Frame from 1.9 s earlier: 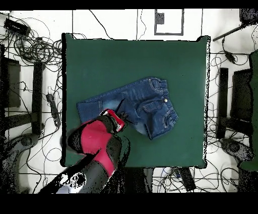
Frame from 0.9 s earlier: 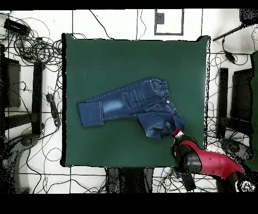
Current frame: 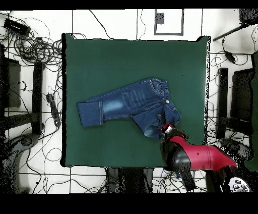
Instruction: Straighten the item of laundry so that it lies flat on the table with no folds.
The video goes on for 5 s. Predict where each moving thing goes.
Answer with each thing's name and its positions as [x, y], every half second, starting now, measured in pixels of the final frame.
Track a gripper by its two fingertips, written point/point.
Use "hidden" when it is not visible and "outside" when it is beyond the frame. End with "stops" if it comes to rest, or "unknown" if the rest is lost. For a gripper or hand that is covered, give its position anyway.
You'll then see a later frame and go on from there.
gripper: [172, 123]/[174, 125] [168, 121]/[175, 125] [171, 128]/[179, 133] [158, 135]/[166, 139] [141, 137]/[149, 140] [151, 137]/[158, 141] [157, 136]/[164, 139] [158, 136]/[165, 139] [161, 135]/[167, 138] [179, 131]/[184, 136] [193, 128]/[198, 134]

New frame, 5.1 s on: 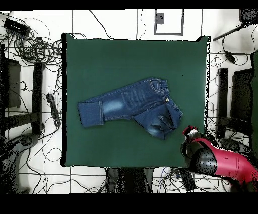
gripper: [193, 127]/[198, 133] [187, 120]/[193, 126] [180, 117]/[186, 122] [169, 115]/[176, 120] [156, 118]/[163, 122] [156, 124]/[163, 128] [162, 126]/[168, 131] [168, 126]/[175, 131] [174, 124]/[180, 129] [168, 121]/[175, 125] [165, 117]/[171, 122]

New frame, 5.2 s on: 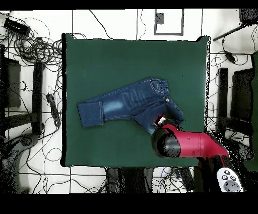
blue denim jeans: [135, 107] [135, 107] [135, 107] [135, 107] [135, 107] [136, 107] [138, 108] [140, 108] [140, 108] stops
gripper: [165, 116]/[172, 121] [168, 111]/[175, 117] [169, 109]/[175, 115] [162, 111]/[169, 115] [166, 115]/[166, 115] [170, 115]/[170, 115] [187, 123]/[187, 123] [201, 130]/[201, 130] [194, 120]/[194, 120] [198, 114]/[198, 114] [195, 106]/[195, 106]

